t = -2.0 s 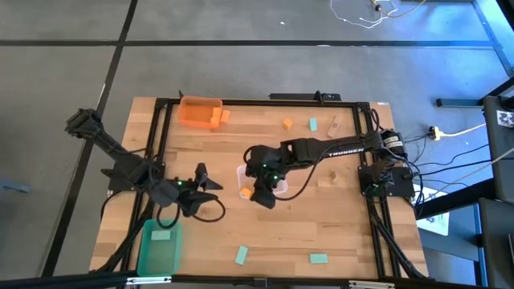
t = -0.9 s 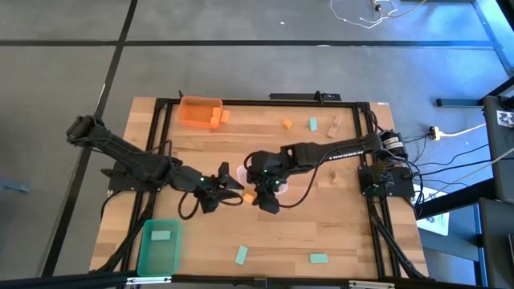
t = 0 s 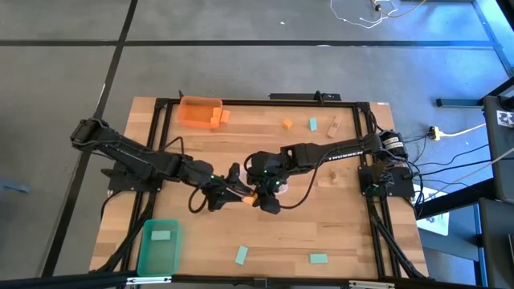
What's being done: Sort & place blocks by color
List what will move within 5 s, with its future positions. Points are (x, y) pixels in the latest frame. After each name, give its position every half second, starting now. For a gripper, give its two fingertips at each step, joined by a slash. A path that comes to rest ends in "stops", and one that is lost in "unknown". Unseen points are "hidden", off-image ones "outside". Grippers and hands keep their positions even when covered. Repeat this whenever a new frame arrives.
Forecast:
long orange block: (251, 199) (251, 200) (251, 202) (250, 203) (248, 204) (246, 202) (244, 195) (237, 162) (211, 128) (193, 109) (189, 112)
robot's left gripper: (250, 193)/(245, 200) (254, 193)/(249, 200) (253, 197)/(249, 203) (251, 198)/(247, 203) (249, 198)/(245, 204) (246, 197)/(243, 203) (245, 189)/(242, 196) (237, 159)/(237, 165) (209, 120)/(213, 125) (195, 109)/(200, 113) (195, 107)/(200, 111)
robot's right gripper: (253, 206)/(253, 200) (254, 206)/(253, 200) (254, 207)/(253, 201) (254, 207)/(252, 199) (252, 201)/(252, 194) (254, 193)/(253, 186) (256, 175)/(255, 167) (260, 162)/(260, 154) stops

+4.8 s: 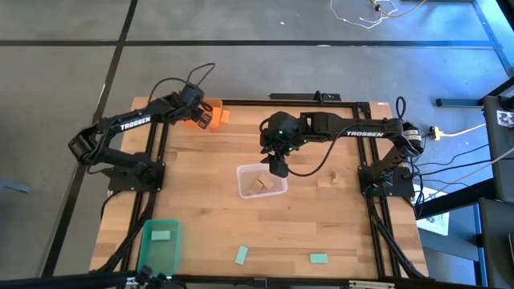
robot's left gripper: (194, 107)/(199, 111) (193, 106)/(200, 111) (220, 112)/(225, 118) (220, 116)/(222, 117) (224, 116)/(224, 116) (219, 134)/(219, 134) (218, 153)/(218, 153) (218, 155)/(218, 155) stops
robot's right gripper: (261, 163)/(261, 154) (261, 163)/(261, 154) (261, 163)/(261, 154) (261, 163)/(261, 154) (265, 164)/(265, 156) (275, 134)/(280, 128) (286, 120)/(292, 115) (285, 126)/(290, 121) (284, 125)/(289, 121) (284, 125)/(289, 121) (285, 125)/(292, 117)

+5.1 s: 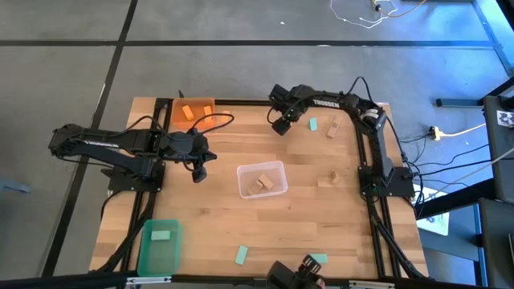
robot's left gripper: (217, 157)/(217, 157) (217, 157)/(217, 157) (216, 157)/(216, 157) (216, 154)/(216, 155) (218, 147)/(218, 148) (222, 141)/(223, 148) (223, 139)/(224, 146) (225, 141)/(225, 147) (226, 154)/(224, 159) stops
robot's right gripper: (285, 126)/(292, 119) (285, 131)/(290, 124) (285, 129)/(289, 125) (271, 124)/(274, 119) (261, 145)/(262, 138) (259, 153)/(260, 147) (259, 153)/(260, 147) (258, 159)/(259, 152) stops

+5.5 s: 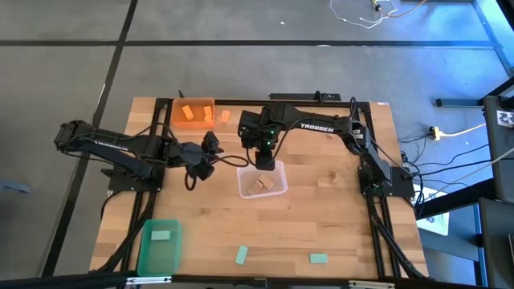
robot's left gripper: (223, 151)/(220, 156) (224, 150)/(220, 157) (225, 149)/(220, 157) (227, 162)/(221, 171) (225, 176)/(219, 186) (231, 163)/(226, 173) (237, 164)/(234, 173) (247, 159)/(244, 168) (248, 153)/(246, 162) stops
robot's right gripper: (259, 161)/(259, 155) (259, 161)/(259, 155) (259, 161)/(259, 155) (260, 164)/(260, 158) (260, 163)/(260, 157) (257, 165)/(256, 160) (250, 162)/(249, 156) (249, 164)/(247, 157) stops

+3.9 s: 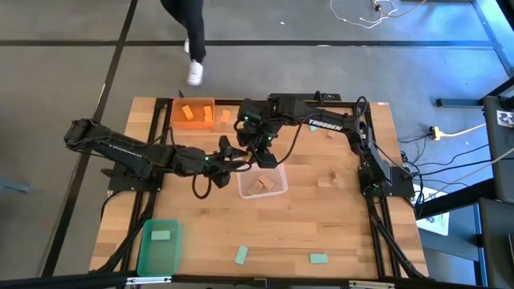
small orange cube: (248, 156) (248, 156) (248, 156) (248, 156) (234, 145) hidden hidden hidden hidden hidden (201, 116)
robot's left gripper: (248, 154)/(246, 162) (250, 150)/(247, 159) (251, 154)/(249, 161) (250, 156)/(248, 161) (234, 142)/(233, 147) (204, 108)/(206, 114) (192, 103)/(197, 107) (198, 113)/(203, 116) (198, 110)/(205, 116) (206, 126)/(210, 134) (208, 147)/(210, 156)
robot's right gripper: (249, 164)/(247, 158) (249, 165)/(247, 159) (249, 165)/(246, 159) (249, 166)/(246, 158) (255, 150)/(253, 140) (259, 133)/(259, 123) (262, 117)/(266, 107) (264, 111)/(269, 102) (266, 118)/(270, 108) (273, 136)/(276, 124) (293, 148)/(299, 137)

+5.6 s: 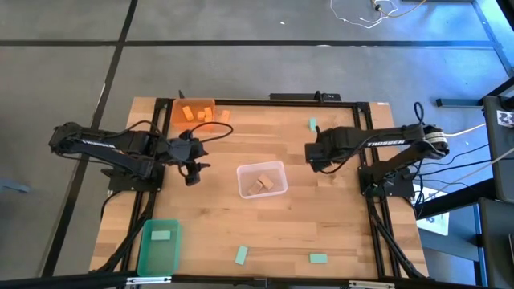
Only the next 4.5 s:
robot's right gripper: (328, 158)/(339, 154) (332, 173)/(342, 170) (332, 177)/(341, 174) (330, 178)/(334, 177) (311, 169)/(313, 168) (283, 156)/(285, 154) (267, 175)/(268, 172) (267, 181)/(270, 177) (267, 181)/(270, 176) (270, 168)/(272, 162)

